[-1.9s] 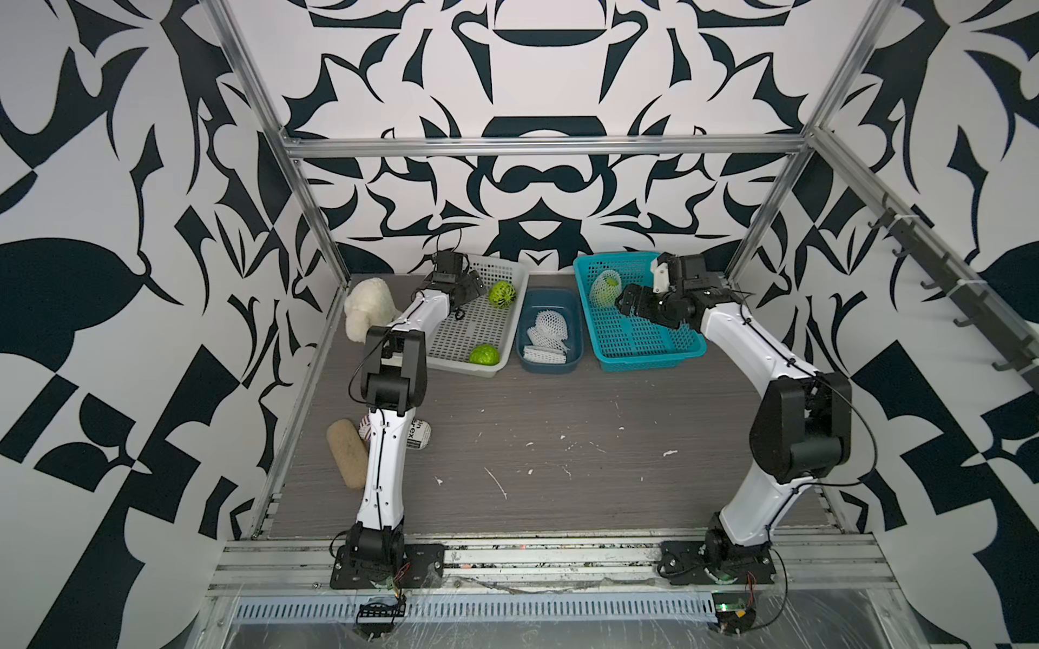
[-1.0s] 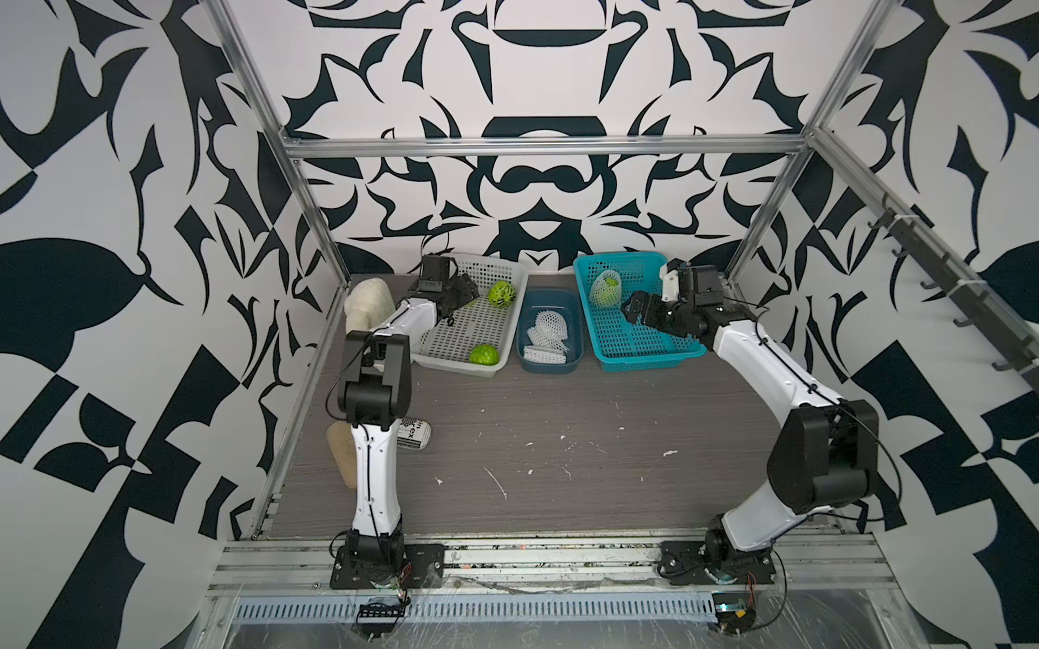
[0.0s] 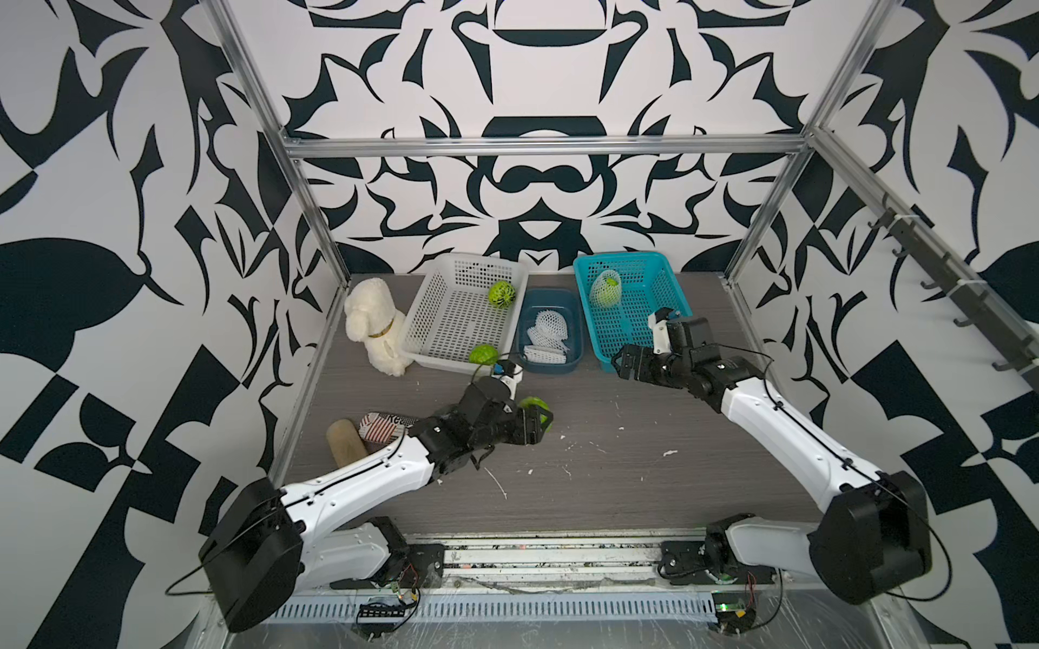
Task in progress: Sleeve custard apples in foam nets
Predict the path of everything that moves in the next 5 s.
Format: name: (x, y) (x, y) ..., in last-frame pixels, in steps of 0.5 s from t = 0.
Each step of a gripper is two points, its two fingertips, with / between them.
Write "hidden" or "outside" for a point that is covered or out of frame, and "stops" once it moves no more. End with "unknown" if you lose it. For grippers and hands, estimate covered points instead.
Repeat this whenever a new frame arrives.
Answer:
robot's left gripper: (522, 414)/(550, 416) (524, 432)/(553, 437) (521, 427)/(561, 433) (467, 388)/(504, 378) (450, 391)/(485, 376) (452, 390)/(488, 377) (457, 387)/(494, 377) (512, 368)/(549, 377) (542, 366)/(569, 380) (553, 366)/(568, 375) (560, 367)/(562, 368)
robot's right gripper: (611, 358)/(646, 366) (609, 360)/(644, 367) (594, 349)/(628, 351) (547, 347)/(576, 337) (535, 366)/(556, 354) (538, 354)/(544, 350) (542, 341)/(542, 341) (556, 348)/(556, 348) stops

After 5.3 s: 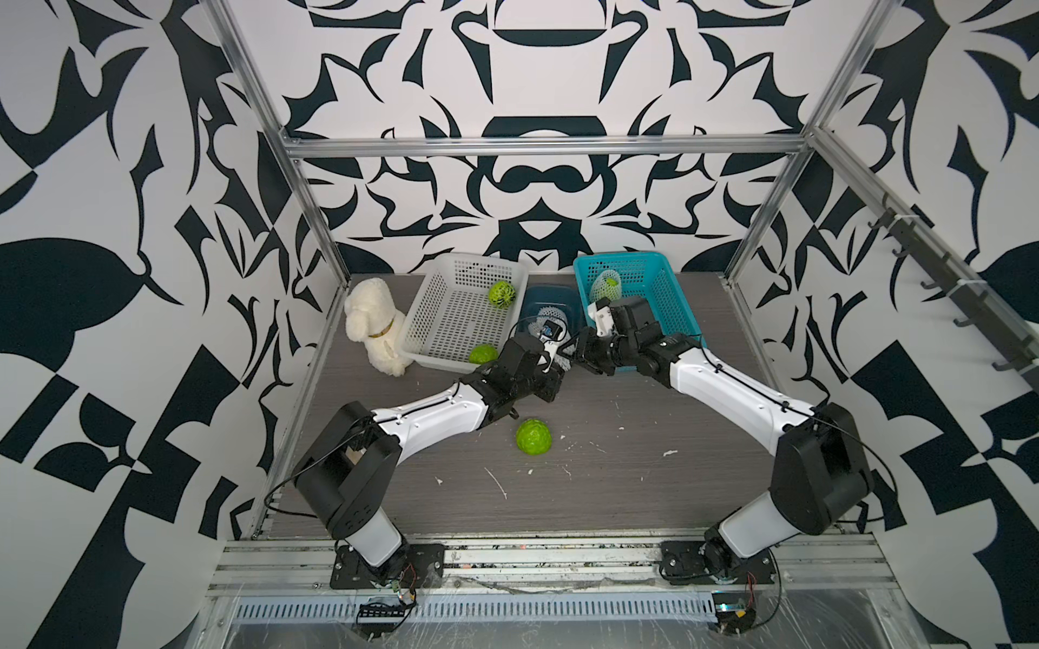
robot's right gripper: (557, 349)/(566, 355) (578, 344)/(597, 351) (560, 365)/(576, 367) (561, 368)/(578, 369) (564, 365)/(576, 365) (570, 362)/(570, 362) (574, 365)/(574, 365) (575, 365)/(575, 365) (573, 366)/(573, 366) (582, 365)/(582, 365) (558, 364)/(571, 367)

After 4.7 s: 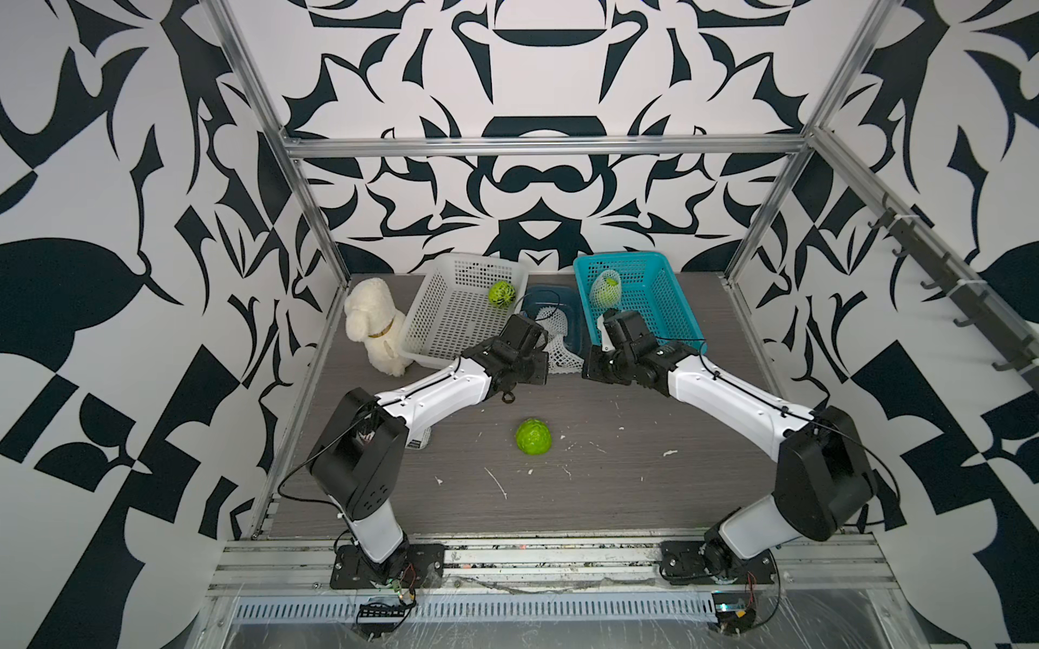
white foam net: (562, 359) (559, 361) (564, 375) (570, 381) (570, 378) (570, 389) (545, 406) (536, 414) (539, 415) (532, 428) (532, 431)
robot's left gripper: (537, 364)/(539, 365) (544, 362)/(545, 362) (556, 377)/(558, 377) (559, 379)/(560, 380) (552, 375)/(563, 379) (516, 399)/(532, 402) (508, 421)/(509, 421) (519, 447)/(520, 447) (512, 457)/(513, 457) (500, 444)/(501, 443) (481, 435)/(507, 429)
robot's right gripper: (581, 366)/(581, 366) (554, 360)/(575, 364) (581, 338)/(598, 345) (577, 352)/(584, 356) (581, 356)/(581, 356) (576, 363)/(576, 363) (550, 375)/(550, 375) (539, 401)/(539, 401) (550, 406)/(551, 406) (540, 419)/(540, 419) (526, 426)/(528, 425)

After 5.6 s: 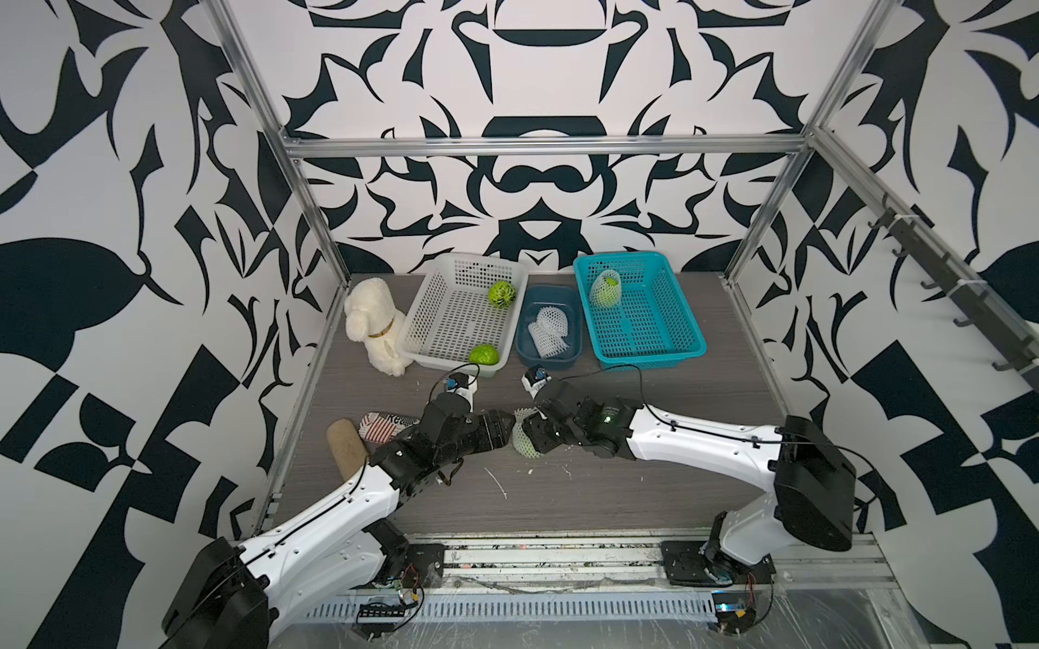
robot's left gripper: (486, 424)/(514, 419) (491, 421)/(519, 416) (498, 426)/(516, 423) (504, 428)/(527, 424) (474, 399)/(501, 389) (462, 399)/(487, 386) stops
robot's right gripper: (517, 428)/(536, 419) (523, 415)/(541, 407) (548, 417)/(549, 417) (547, 419)/(556, 417) (525, 437)/(561, 420) (519, 449)/(551, 430) (512, 451)/(545, 433) stops

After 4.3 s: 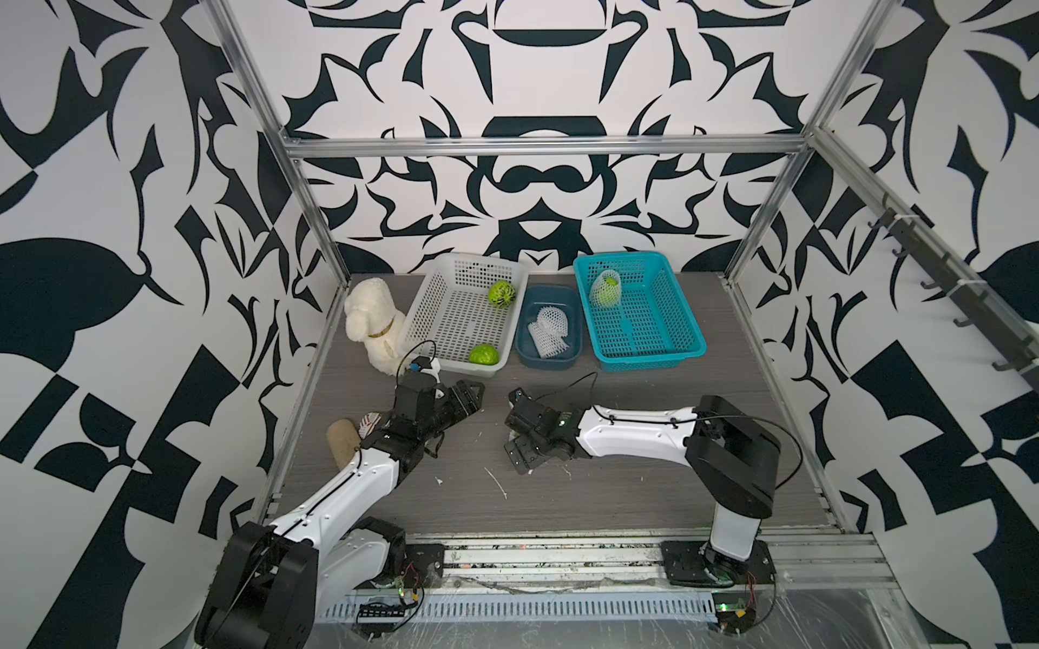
green custard apple: hidden hidden hidden hidden (531, 433) (543, 402) (544, 361) (544, 337) stops
white foam net: hidden hidden hidden hidden (529, 433) (541, 402) (543, 361) (544, 337) stops
robot's right gripper: (509, 455)/(544, 434) (509, 448)/(545, 428) (509, 447)/(540, 430) (504, 450)/(539, 432) (509, 446)/(537, 432) (525, 407)/(550, 404) (532, 362)/(548, 364) (536, 337)/(545, 340) (533, 345)/(539, 343) stops

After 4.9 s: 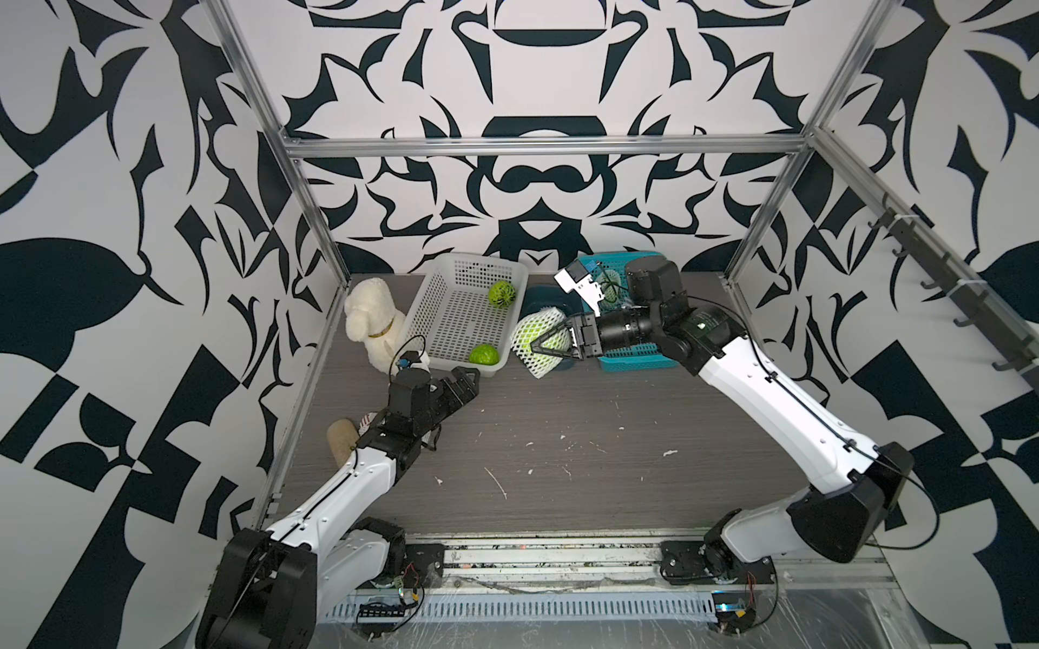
green custard apple: (541, 341) (558, 314) (615, 293) (643, 286) (644, 290) stops
white foam net: (541, 341) (558, 314) (615, 293) (643, 286) stops
robot's left gripper: (449, 392)/(477, 372) (446, 390)/(474, 370) (446, 390)/(476, 371) (442, 389)/(472, 370) (443, 387)/(473, 366) (444, 386)/(474, 365) (444, 386)/(474, 365) (446, 382)/(476, 362) (447, 382)/(476, 362) (448, 365)/(480, 347) (461, 299)/(494, 286)
robot's right gripper: (531, 348)/(538, 345) (541, 323)/(554, 321) (614, 285)/(637, 291) (633, 277)/(659, 281) (629, 292)/(654, 295) (630, 291)/(654, 295) (625, 290)/(657, 296) (628, 295)/(661, 301) (633, 301)/(667, 304) (637, 282)/(672, 287) (638, 283)/(676, 290)

